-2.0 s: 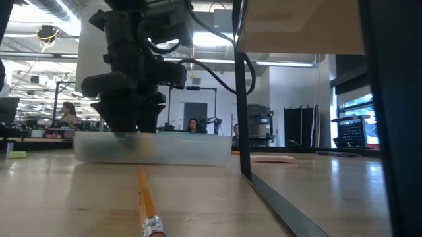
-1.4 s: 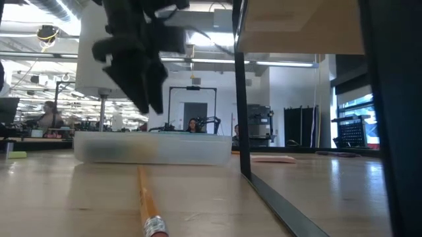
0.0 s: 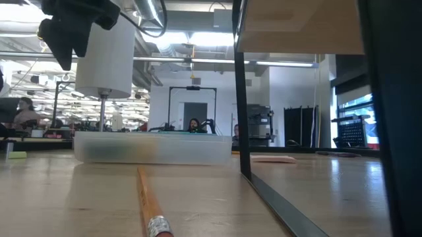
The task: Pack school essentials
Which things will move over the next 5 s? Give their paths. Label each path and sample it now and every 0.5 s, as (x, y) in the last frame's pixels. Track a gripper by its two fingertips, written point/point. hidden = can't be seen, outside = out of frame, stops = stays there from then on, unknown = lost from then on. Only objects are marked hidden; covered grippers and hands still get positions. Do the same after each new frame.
robot's left gripper: (68, 70)/(81, 58) (69, 70)/(82, 59) (70, 70)/(84, 59) (70, 70)/(84, 59) (77, 70)/(94, 56) (80, 70)/(97, 55) (82, 69)/(101, 54) (84, 69)/(103, 53) (85, 69)/(105, 53) (86, 69)/(105, 53) (101, 67)/(114, 47)
robot's right gripper: outside (222, 28)/(227, 34) (238, 54)/(244, 57) (239, 100)/(245, 103) (240, 123)/(246, 124) (247, 142)/(252, 142) (254, 115)/(260, 116) (249, 124)/(252, 123) (248, 137)/(251, 136) (243, 144)/(247, 143) (243, 149)/(246, 147)

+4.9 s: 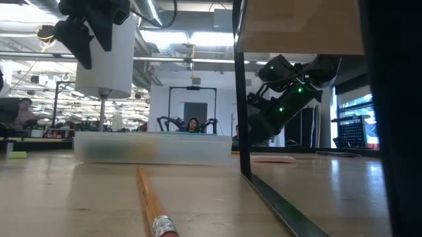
orange wooden pencil: (212, 152) (212, 152) (212, 152) (212, 152) (212, 152) (212, 152) (212, 152) (212, 152) (211, 142) (210, 129) (209, 116)
robot's left gripper: (91, 69)/(108, 52) (112, 64)/(122, 42) stops
robot's right gripper: (243, 146)/(246, 144) (243, 150)/(247, 148) (242, 149)/(246, 148) (241, 151)/(244, 149) (240, 154)/(244, 152) (241, 154)/(244, 153) (243, 155)/(244, 154) (243, 153)/(244, 153) (244, 150)/(244, 150) (240, 138)/(241, 137) (239, 117)/(239, 117)

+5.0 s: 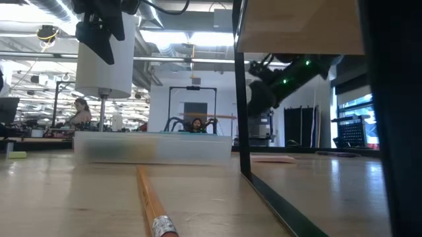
orange wooden pencil: (209, 116) (194, 98) (178, 91) (166, 111) (161, 134) (159, 143) (159, 143) hidden hidden hidden hidden
robot's left gripper: (112, 64)/(122, 42) (111, 62)/(119, 39) (111, 56)/(115, 33) (112, 35)/(112, 2) (111, 33)/outside (112, 32)/outside (112, 32)/outside (109, 34)/outside (81, 48)/(92, 22) (74, 47)/(92, 19) (70, 45)/(91, 17)
robot's right gripper: (239, 117)/(239, 117) (225, 95)/(226, 95) (218, 74)/(219, 75) (209, 105)/(210, 105) (206, 129)/(206, 129) (207, 134)/(207, 134) (206, 134)/(207, 134) (204, 112)/(205, 113) (204, 68)/(207, 71) (202, 37)/(205, 42) outside

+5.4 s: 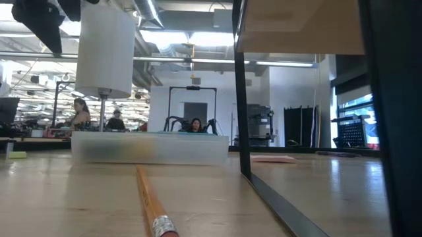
robot's left gripper: (59, 53)/(77, 24) (35, 57)/(67, 24) outside/(65, 36) (71, 117)/(143, 63) (74, 118)/(132, 70) (31, 84)/(86, 44) (13, 82)/(70, 42) (15, 83)/(69, 43) (60, 74)/(119, 22) (66, 66)/(126, 6) (73, 80)/(141, 15)
robot's right gripper: outside outside (209, 4)/(209, 8) (211, 5)/(211, 9) outside outside outside (207, 14)/(206, 16) (220, 25)/(219, 27) (218, 23)/(217, 25) (224, 4)/(222, 7)

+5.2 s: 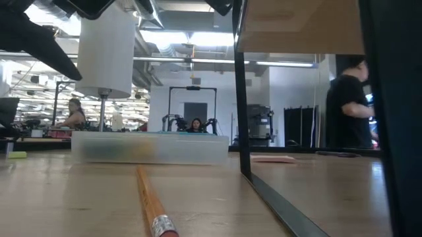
robot's left gripper: (82, 79)/(150, 16) (84, 105)/(156, 51) (99, 125)/(173, 80) (115, 137)/(192, 99) (95, 162)/(187, 135) (110, 176)/(195, 151) (112, 178)/(196, 155) (112, 178)/(194, 156) (80, 160)/(167, 146) (19, 98)/(107, 83) outside
robot's right gripper: (220, 3)/(218, 5) outside outside outside outside outside outside outside outside outside outside

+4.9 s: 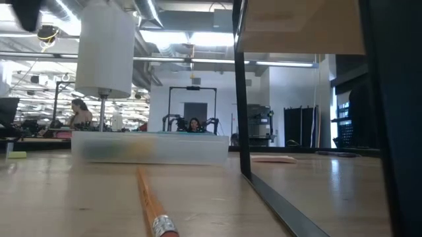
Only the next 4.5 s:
robot's left gripper: outside/(28, 34) outside outside outside outside outside outside outside outside/(50, 72) outside/(67, 96)

